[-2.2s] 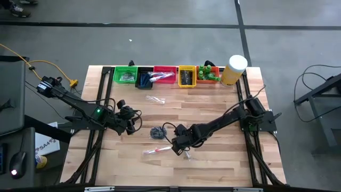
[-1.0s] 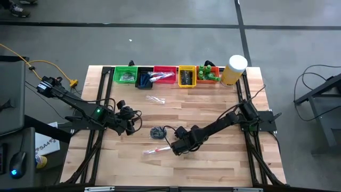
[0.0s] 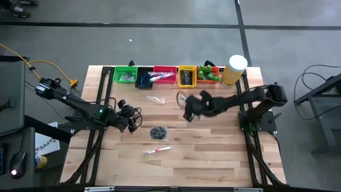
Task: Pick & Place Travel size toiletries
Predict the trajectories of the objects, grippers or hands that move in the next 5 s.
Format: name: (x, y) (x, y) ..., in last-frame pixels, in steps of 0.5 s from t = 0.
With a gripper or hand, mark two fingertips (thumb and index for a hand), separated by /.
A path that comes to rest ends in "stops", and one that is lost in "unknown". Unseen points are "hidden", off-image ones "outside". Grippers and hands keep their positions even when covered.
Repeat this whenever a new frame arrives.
wrapped pale blue toothbrush: (184, 101) (171, 81) (154, 72) (163, 71) (168, 77) (166, 82) (165, 83) (164, 82) (165, 73) (165, 70) (165, 70)
robot's left gripper: (139, 110)/(141, 115) (141, 106)/(144, 111) (141, 106)/(143, 111) (139, 102)/(143, 106) (153, 89)/(155, 95) (160, 82)/(161, 92) (171, 83)/(172, 92) (171, 88)/(171, 89) (169, 82)/(169, 82) (163, 70)/(163, 70) (162, 68)/(162, 69)
robot's right gripper: (190, 104)/(190, 104) (172, 85)/(172, 84) (156, 70)/(157, 70) (162, 70)/(162, 69) (167, 80)/(167, 80) (166, 84)/(166, 83) (165, 86)/(165, 85) (165, 85)/(165, 84) (169, 84)/(171, 76) (177, 81)/(181, 72) (181, 81)/(186, 71)

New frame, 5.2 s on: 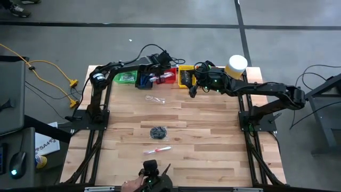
robot's left gripper: (160, 69)/(161, 70) (160, 69)/(161, 71) (155, 75)/(156, 79) (140, 86)/(141, 89) (125, 90)/(128, 94) (140, 109)/(142, 116) (147, 122)/(147, 128) (144, 121)/(145, 127) (143, 121)/(144, 127) (143, 121)/(144, 127) (141, 118)/(143, 124)
robot's right gripper: (181, 81)/(186, 71) (181, 81)/(186, 71) (182, 81)/(187, 72) (183, 84)/(188, 75) (182, 91)/(186, 81) (181, 98)/(184, 87) (182, 112)/(183, 101) (167, 128)/(167, 117) (163, 136)/(162, 126) (163, 135)/(163, 129) (165, 132)/(165, 132)

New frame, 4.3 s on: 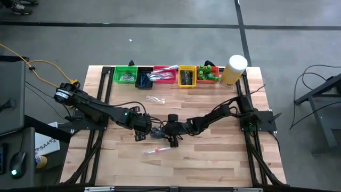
round black item in plastic wrap: (158, 133) (159, 130) (160, 125) (157, 107) (152, 101) (154, 99) (162, 95) (164, 95) (163, 97) stops
robot's left gripper: (143, 121)/(144, 127) (143, 121)/(144, 128) (134, 116)/(138, 122) (131, 119)/(134, 125) (133, 120)/(136, 126) (133, 122)/(136, 128) (136, 101)/(141, 105) (151, 92)/(156, 98) (155, 92)/(160, 99) (158, 96)/(160, 100) (158, 99)/(159, 100)
robot's right gripper: (163, 136)/(163, 128) (164, 132)/(164, 131) (167, 126)/(167, 126) (163, 110)/(163, 110) (159, 103)/(159, 103) (160, 102)/(160, 102) (167, 96)/(167, 96) (170, 98)/(170, 98) (168, 101)/(168, 101) (167, 101)/(167, 101) (167, 103)/(167, 102)

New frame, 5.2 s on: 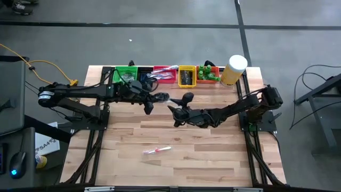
round black item in plastic wrap: (161, 98) (144, 75) hidden hidden hidden hidden hidden (128, 75) stops
robot's left gripper: (158, 98)/(158, 99) (135, 77)/(136, 77) (122, 72)/(123, 73) (123, 69)/(124, 70) (124, 71)/(125, 72) (120, 68)/(124, 74) (120, 75)/(126, 80) (135, 99)/(139, 106) (148, 129)/(150, 137) (149, 143)/(151, 151) (148, 147)/(150, 156)
robot's right gripper: (168, 106)/(170, 100) (177, 103)/(183, 92) (179, 101)/(184, 91) (186, 99)/(191, 88) (189, 94)/(194, 84) (189, 90)/(194, 79) (186, 101)/(188, 90) (193, 117)/(195, 106) (197, 130)/(199, 119) (200, 138)/(202, 126) (201, 138)/(202, 126)

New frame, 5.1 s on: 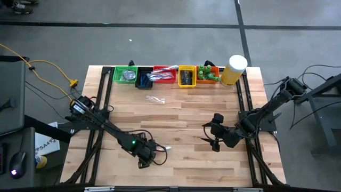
wrapped red and white toothbrush: (157, 150) (157, 149) (157, 138) (160, 104) (163, 77) (163, 74) (162, 76) (162, 76) (162, 77) stops
robot's left gripper: (147, 147)/(149, 157) (145, 149)/(147, 155) (146, 149)/(146, 150) (153, 102)/(153, 104) (157, 73)/(158, 75) (157, 75)/(158, 76) (153, 76)/(153, 77) (153, 76)/(154, 78) (154, 76)/(156, 78) (154, 75)/(156, 79) (153, 72)/(156, 77)
robot's right gripper: (201, 138)/(202, 126) (201, 138)/(202, 126) (201, 138)/(202, 126) (200, 134)/(202, 123) (200, 132)/(202, 120) (199, 126)/(202, 115) (198, 121)/(202, 110) (198, 120)/(202, 109) (198, 120)/(202, 109) (198, 120)/(202, 109) (194, 115)/(199, 105)

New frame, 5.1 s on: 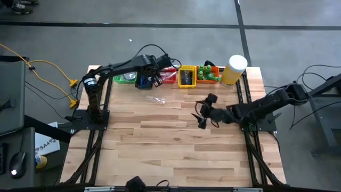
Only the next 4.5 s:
hand on the right: outside outside outside (188, 191)/(188, 187) (182, 187)/(184, 181) (179, 183)/(181, 176) (176, 179)/(178, 173) (174, 178)/(176, 171) stops
robot's left gripper: (151, 69)/(155, 75) (142, 74)/(145, 78) (141, 87)/(142, 89) (139, 91)/(141, 92) stops
robot's right gripper: (192, 113)/(196, 102) (178, 99)/(180, 93) (170, 88)/(170, 88) (175, 75)/(175, 75) (167, 77)/(167, 76) (169, 72)/(169, 65) (163, 74)/(163, 69) (167, 79)/(166, 74) (168, 80)/(167, 75) (166, 77)/(166, 76)

